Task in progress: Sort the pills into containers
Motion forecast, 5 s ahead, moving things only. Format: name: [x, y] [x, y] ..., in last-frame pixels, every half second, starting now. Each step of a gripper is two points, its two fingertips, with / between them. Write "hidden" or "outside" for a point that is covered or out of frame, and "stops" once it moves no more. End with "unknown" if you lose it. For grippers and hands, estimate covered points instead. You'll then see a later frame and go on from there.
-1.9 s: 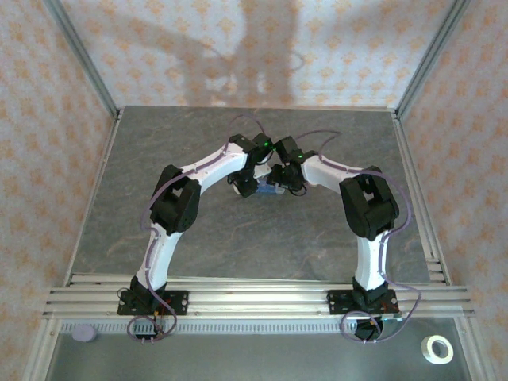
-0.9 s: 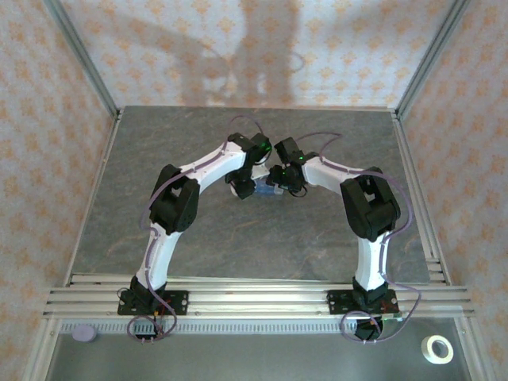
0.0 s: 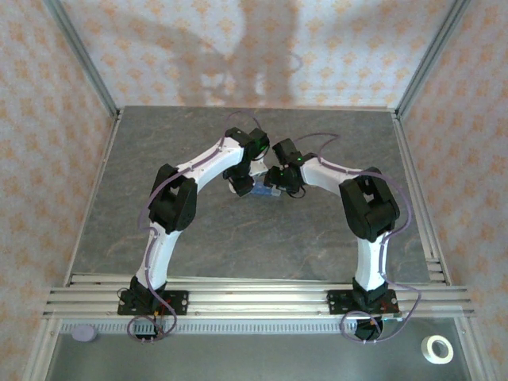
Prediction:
white pill bottle: [240, 185] [239, 187] [238, 186] [237, 186] [236, 187] [236, 187] [229, 178] [229, 173] [235, 181] [236, 186] [236, 189]
robot's left gripper: [233, 184]/[240, 192] [233, 187]/[239, 195] [232, 185]/[238, 193] [230, 185]/[236, 193] [229, 186]/[235, 195] [229, 186]/[235, 195] [223, 177]/[230, 185] [224, 172]/[231, 180] [229, 180]/[236, 188] [229, 186]/[236, 194] [230, 190]/[236, 198]

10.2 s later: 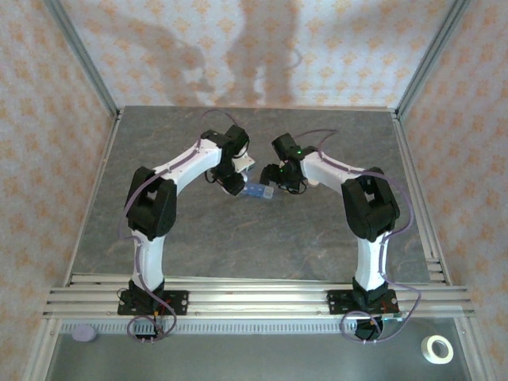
white pill bottle: [233, 184] [237, 175] [245, 159] [247, 130] [247, 129] [247, 130] [247, 131] [247, 137] [251, 148] [257, 156] [259, 157]
white bottle cap: [314, 181] [314, 181] [314, 181] [314, 181] [314, 181] [314, 181] [313, 181] [311, 180] hidden [280, 140] [273, 147]
robot's left gripper: [227, 185]/[235, 192] [230, 179]/[239, 185] [240, 162]/[249, 168] [246, 131]/[256, 138] [246, 129]/[256, 136] [246, 130]/[255, 137] [246, 130]/[255, 137] [245, 137]/[255, 145] [249, 147]/[258, 154] [257, 157]/[264, 165] [258, 154]/[265, 162]
robot's right gripper: [265, 184]/[285, 189] [273, 173]/[292, 179] [299, 158]/[319, 167] [311, 168]/[331, 175] [307, 172]/[325, 177] [307, 178]/[323, 181] [308, 182]/[321, 184] [307, 180]/[316, 181] [290, 126]/[300, 129] [278, 135]/[289, 137] [268, 149]/[278, 149]

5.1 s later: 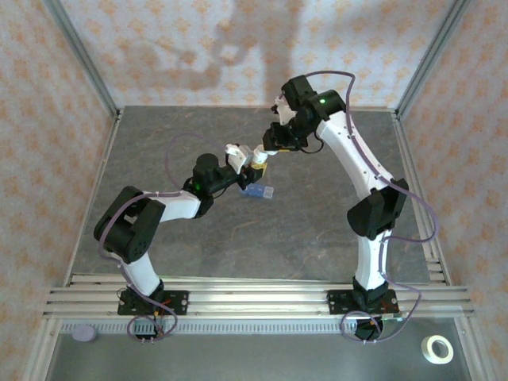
white bottle cap: [271, 149] [267, 152] [263, 154] [262, 158] [260, 158] [260, 153] [260, 149] stops
robot's right gripper: [267, 149]/[277, 149] [263, 150]/[273, 150] [259, 156]/[269, 155] [258, 160]/[268, 159] [255, 159]/[265, 160] [250, 154]/[268, 156] [267, 137]/[289, 141] [259, 138]/[278, 138] [256, 147]/[273, 146] [257, 149]/[268, 148] [253, 151]/[263, 153]

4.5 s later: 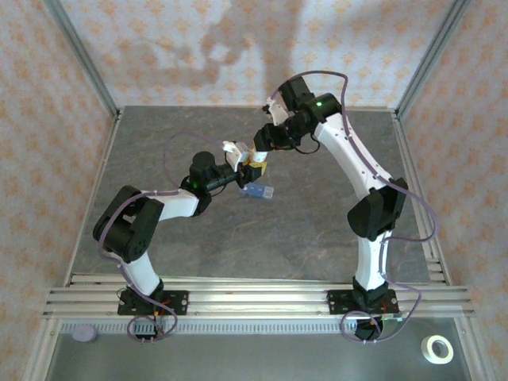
robot's right gripper: [257, 149]/[268, 148] [253, 151]/[263, 153] [261, 135]/[282, 142] [255, 134]/[275, 132] [252, 148]/[269, 145] [254, 149]/[264, 147] [246, 147]/[259, 149] [268, 131]/[289, 133] [251, 140]/[269, 137] [253, 146]/[268, 143] [252, 148]/[260, 148]

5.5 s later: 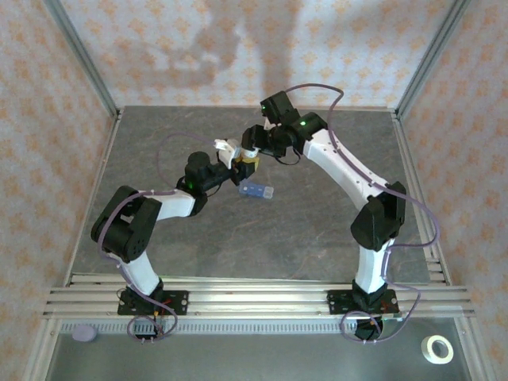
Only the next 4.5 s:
robot's right gripper: [246, 145]/[262, 149] [266, 134]/[287, 137] [252, 140]/[270, 138] [253, 144]/[264, 142] [250, 146]/[260, 148] [257, 128]/[276, 135] [258, 127]/[278, 125] [250, 145]/[267, 140] [253, 145]/[262, 143] [247, 142]/[258, 144]

